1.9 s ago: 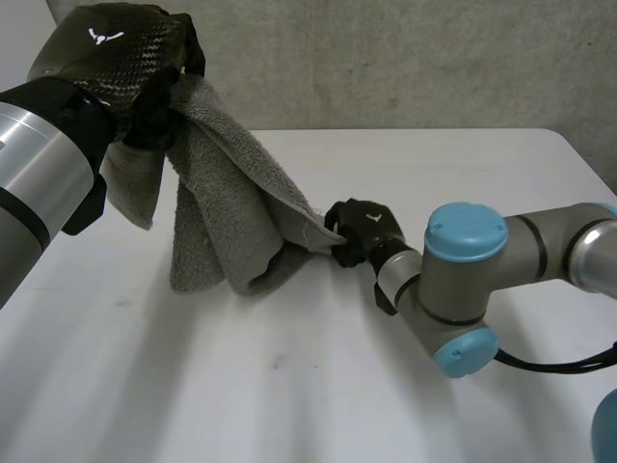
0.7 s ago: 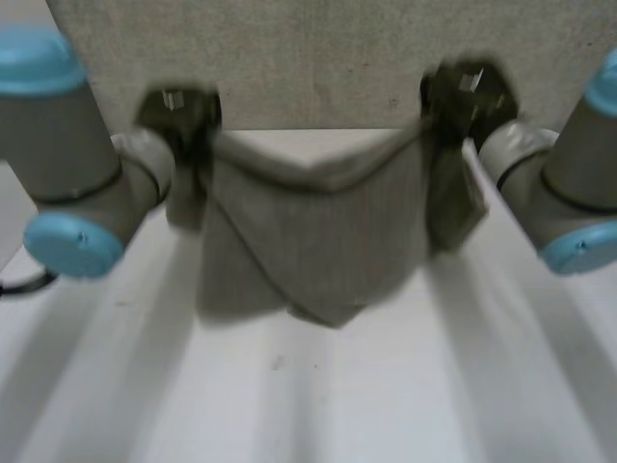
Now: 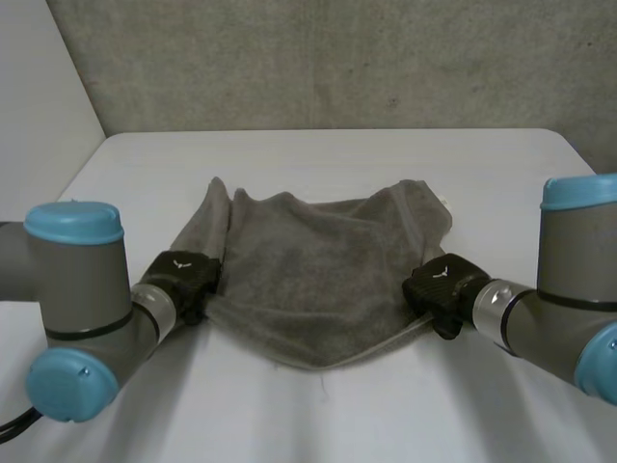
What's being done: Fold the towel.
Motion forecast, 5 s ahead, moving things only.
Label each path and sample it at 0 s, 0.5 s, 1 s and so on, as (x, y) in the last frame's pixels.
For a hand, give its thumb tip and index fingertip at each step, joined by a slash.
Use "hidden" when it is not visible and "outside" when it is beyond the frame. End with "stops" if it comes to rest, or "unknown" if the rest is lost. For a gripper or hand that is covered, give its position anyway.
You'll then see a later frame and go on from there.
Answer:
gray towel: (308, 271) (303, 277) (303, 277) (303, 277) (303, 274) (303, 270) (303, 270) (304, 265) (306, 256) (310, 255) (313, 231)
left robot hand: (203, 309)/(212, 293) (168, 332)/(190, 263) (124, 366)/(145, 297) (130, 360)/(150, 305) (131, 344)/(147, 309) (125, 330)/(136, 311) (123, 338)/(134, 315) (118, 308)/(129, 287) (108, 248)/(119, 232) (103, 257)/(115, 240) (89, 237)/(100, 221)
right robot hand: (437, 321)/(414, 306) (435, 305)/(418, 291) (435, 305)/(419, 291) (435, 306)/(419, 293) (435, 306)/(418, 292) (435, 306)/(418, 292) (435, 307)/(418, 293) (434, 309)/(416, 288) (433, 317)/(410, 281) (455, 317)/(437, 299) (517, 186)/(500, 172)

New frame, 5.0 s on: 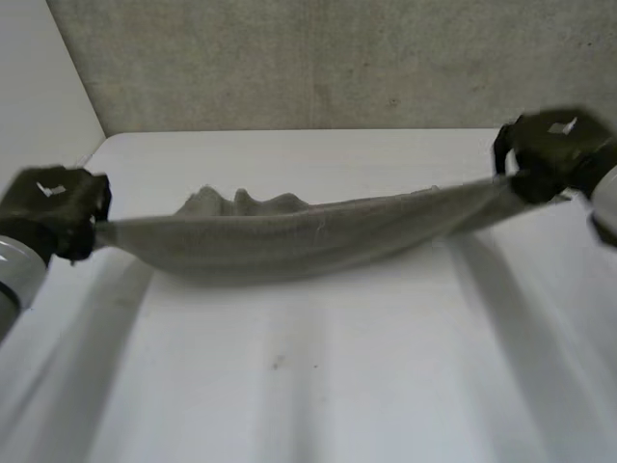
gray towel: (313, 231) (311, 274) (282, 229) (250, 203) (209, 253) (192, 287) (218, 265) (257, 329) (271, 352) (276, 358) (276, 360)
left robot hand: (89, 237)/(100, 221) (96, 258)/(115, 246) (116, 199)/(130, 188) (126, 153)/(138, 143) (97, 162)/(117, 152) (87, 187)/(109, 177) (96, 174)/(114, 164) (94, 190)/(110, 181) (96, 209)/(112, 200) (107, 222)/(122, 212) (113, 230)/(127, 221)
right robot hand: (517, 186)/(500, 172) (526, 235)/(508, 229) (501, 209)/(479, 178) (461, 197)/(433, 145) (363, 242)/(317, 185) (280, 292)/(228, 242) (339, 250)/(307, 221) (327, 400)/(284, 370) (389, 413)/(343, 372) (455, 416)/(409, 374) (445, 437)/(392, 390)

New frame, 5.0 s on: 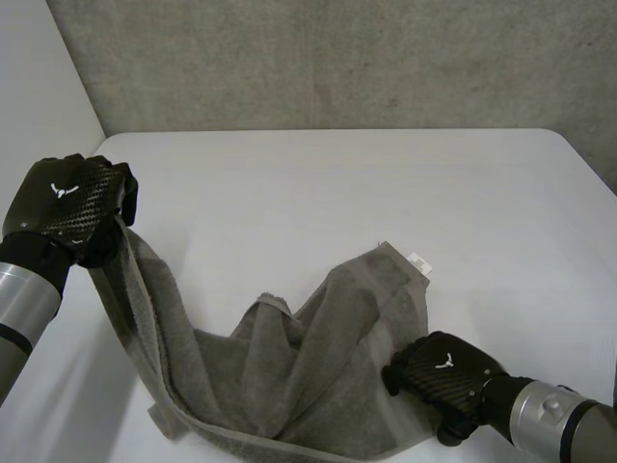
gray towel: (276, 360) (274, 359) (270, 355) (268, 353) (268, 353) (265, 351) (278, 339) (303, 296) (278, 106) (322, 248) (330, 279)
left robot hand: (113, 230)/(127, 221) (116, 234)/(130, 225) (117, 235)/(131, 226) (118, 236)/(132, 227) (119, 239)/(133, 231) (119, 241)/(133, 232) (108, 239)/(122, 230) (135, 288)/(147, 278) outside (146, 293)/(157, 278) (111, 306)/(125, 290)
right robot hand: (445, 437)/(392, 390) (436, 424)/(392, 389) (430, 395)/(396, 364) (427, 385)/(397, 354) (427, 387)/(390, 352) (420, 365)/(396, 347) (481, 316)/(462, 305) (498, 272)/(479, 265) (526, 56)/(510, 54) (502, 285)/(487, 275) (568, 298)/(550, 290)

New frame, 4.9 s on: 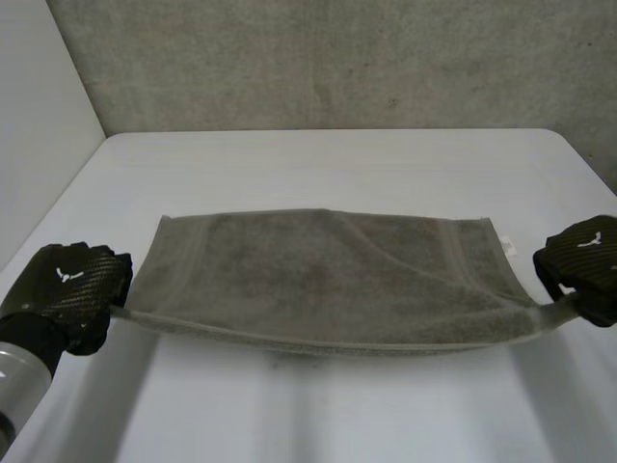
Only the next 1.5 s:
gray towel: (330, 280) (330, 275) (331, 264) (333, 263)
left robot hand: (104, 321)/(119, 305) (137, 246)/(148, 232) (173, 226)/(182, 213) (167, 224)/(184, 163)
right robot hand: (577, 305)/(558, 297) (532, 270)/(515, 260) (499, 232)/(488, 219) (510, 187)/(492, 120)

